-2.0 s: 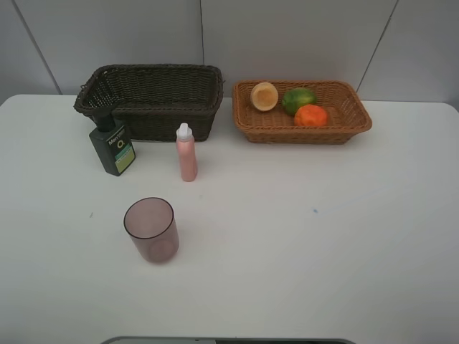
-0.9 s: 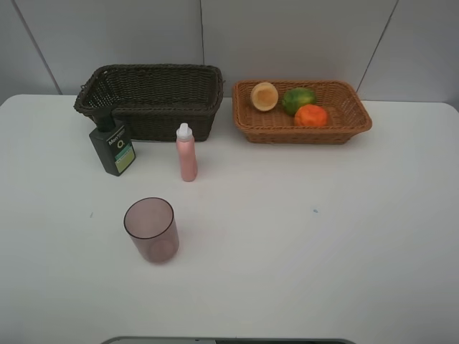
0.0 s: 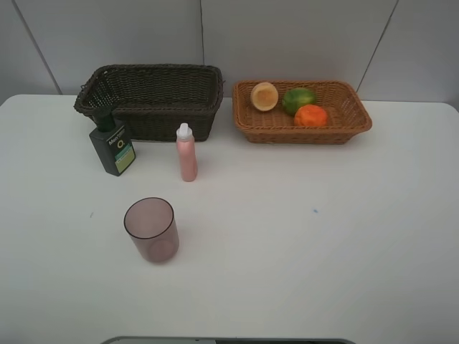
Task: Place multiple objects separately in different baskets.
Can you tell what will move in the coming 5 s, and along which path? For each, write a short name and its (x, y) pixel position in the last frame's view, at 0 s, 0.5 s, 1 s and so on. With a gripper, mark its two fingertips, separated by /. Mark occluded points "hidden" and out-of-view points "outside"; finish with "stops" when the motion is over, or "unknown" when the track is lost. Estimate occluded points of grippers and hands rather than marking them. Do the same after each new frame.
black pump bottle: (112, 143) (112, 143) (112, 143) (112, 143) (112, 143) (112, 143) (112, 143) (113, 144) (108, 137) (102, 130) (96, 123)
black robot gripper: outside outside outside (64, 108)/(110, 108) (80, 112)/(122, 117) (94, 125)/(130, 132) (99, 137)/(134, 143) (106, 140)/(126, 145) (100, 131)/(121, 138) (94, 123)/(116, 130) (88, 114)/(111, 122)

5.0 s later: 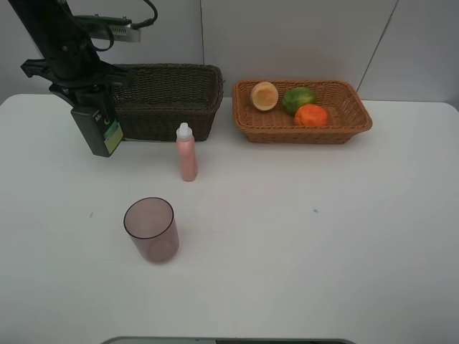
black pump bottle: (95, 123) (90, 69) (95, 57) (106, 70) (118, 83) (126, 91) stops
black robot gripper: (87, 113)/(110, 121) (81, 59)/(106, 66) (87, 49)/(108, 55) (98, 65)/(117, 69) (109, 80)/(127, 82) (112, 84)/(135, 84) (107, 72)/(140, 70) (109, 54)/(147, 56) (131, 58)/(175, 60) (150, 82)/(197, 82) (158, 116)/(207, 119)

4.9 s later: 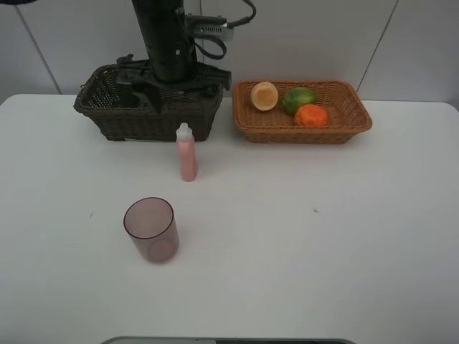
pink bottle with white cap: (186, 153) (186, 153) (186, 153) (186, 153) (186, 153) (185, 152) (174, 125) (156, 83) (158, 68) (170, 85) (176, 94)
black robot gripper: (158, 113)/(207, 115) (156, 133)/(205, 137) (160, 146)/(207, 149) (166, 153)/(204, 155) (174, 156)/(198, 157) (174, 154)/(194, 155) (163, 126)/(185, 128) (144, 84)/(167, 87) (147, 69)/(167, 72) (160, 85)/(178, 89) (162, 89)/(182, 95)

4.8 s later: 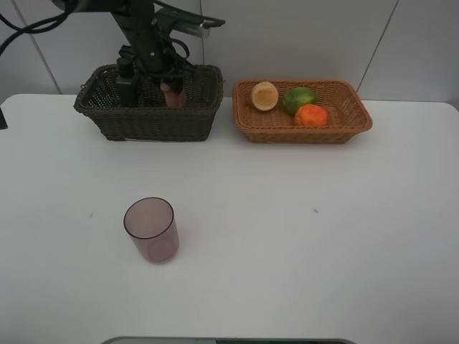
pink bottle with white cap: (172, 93) (181, 96) (189, 100) (194, 100) stops
black robot gripper: (162, 90)/(179, 94) (161, 89)/(187, 96) (161, 88)/(195, 98) (149, 74)/(187, 86) (132, 67)/(167, 80) (109, 118)/(137, 134) (96, 167)/(122, 186) (119, 192)/(140, 211) (134, 199)/(152, 218) (142, 213)/(158, 232) (146, 220)/(159, 235)

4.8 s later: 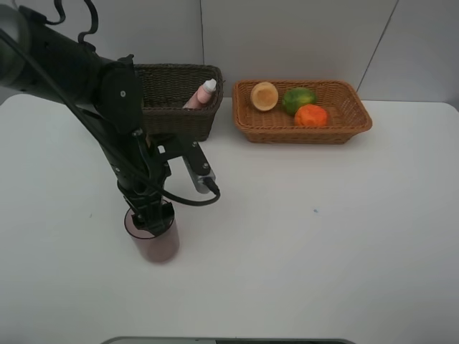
translucent mauve cup: (152, 230) (153, 228) (154, 226) (155, 212) (161, 153) (170, 77) (155, 70) (153, 80) (157, 91) stops
black robot gripper: (145, 219)/(159, 236) (147, 221)/(158, 235) (150, 224)/(157, 234) (151, 214)/(156, 222) (151, 152)/(154, 158) (154, 68)/(152, 71) (138, 65)/(135, 68) (142, 78)/(137, 78) (147, 91)/(142, 90) (154, 86)/(138, 83) (163, 73)/(128, 69)

